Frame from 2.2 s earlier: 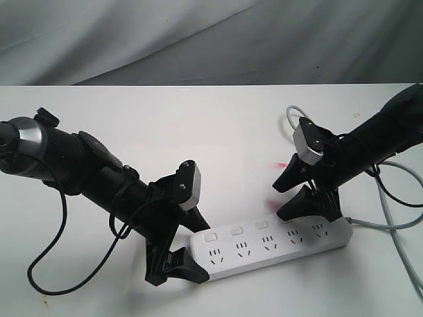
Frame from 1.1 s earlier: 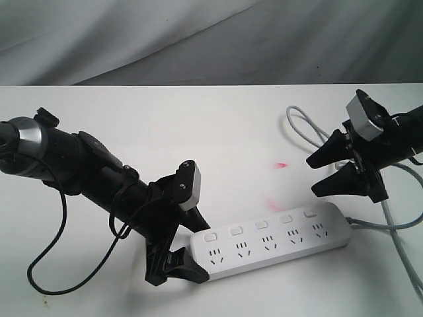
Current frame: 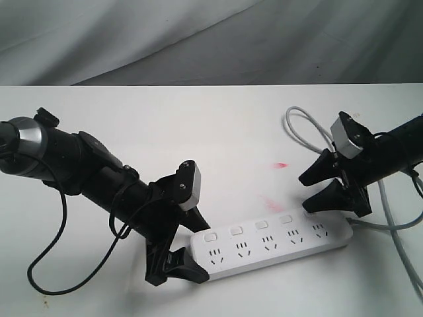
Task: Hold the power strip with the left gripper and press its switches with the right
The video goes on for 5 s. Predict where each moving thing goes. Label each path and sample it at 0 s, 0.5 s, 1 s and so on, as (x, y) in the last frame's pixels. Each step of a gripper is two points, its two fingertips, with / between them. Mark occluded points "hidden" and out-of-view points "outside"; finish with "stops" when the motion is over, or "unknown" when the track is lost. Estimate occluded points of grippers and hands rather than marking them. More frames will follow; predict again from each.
robot's right gripper: (304, 209)/(300, 184) (304, 211)/(300, 186) (303, 213)/(301, 188) (307, 212)/(306, 186) (310, 212)/(308, 186) (309, 212)/(307, 186) (304, 215)/(302, 190) (292, 133)/(299, 107) (305, 1)/outside outside outside

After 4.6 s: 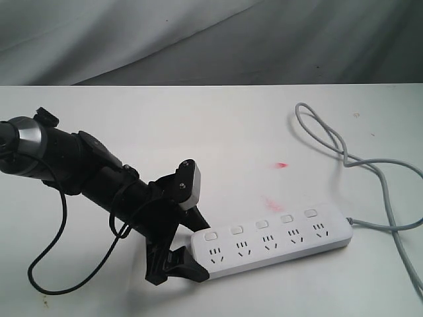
robot's left gripper: (209, 236)/(206, 279) (209, 236)/(206, 279) (209, 236)/(206, 279) (209, 236)/(206, 279) (209, 236)/(206, 279) (209, 236)/(206, 279) (209, 236)/(207, 278) (209, 236)/(207, 278) (209, 236)/(206, 278) (209, 235)/(206, 278) (206, 225)/(203, 283)

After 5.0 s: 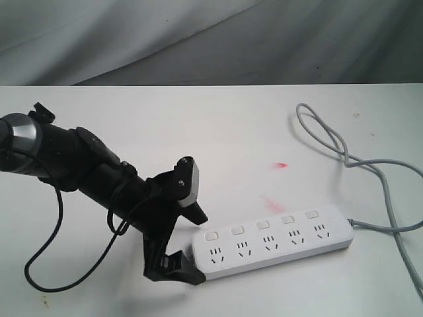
robot's left gripper: (206, 225)/(203, 283) (178, 64)/(196, 140) outside outside outside outside outside outside outside outside outside

